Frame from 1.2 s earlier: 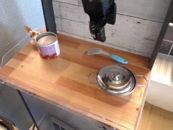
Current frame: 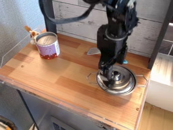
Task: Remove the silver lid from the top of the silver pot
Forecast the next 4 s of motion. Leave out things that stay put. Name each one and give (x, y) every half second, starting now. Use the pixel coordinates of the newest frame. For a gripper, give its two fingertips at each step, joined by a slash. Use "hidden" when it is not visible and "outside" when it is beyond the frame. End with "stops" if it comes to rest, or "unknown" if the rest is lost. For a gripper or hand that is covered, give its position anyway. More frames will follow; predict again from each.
silver pot lid: (116, 80) (118, 79) (120, 79) (116, 66) (100, 52) (76, 53) (71, 67) (71, 73) (71, 74)
black robot gripper: (109, 78)/(120, 65) (113, 80)/(121, 70) (118, 82)/(122, 75) (114, 72)/(117, 66) (97, 59)/(101, 54) (75, 60)/(78, 55) (69, 74)/(72, 69) (68, 76)/(74, 67) (67, 75)/(76, 62)

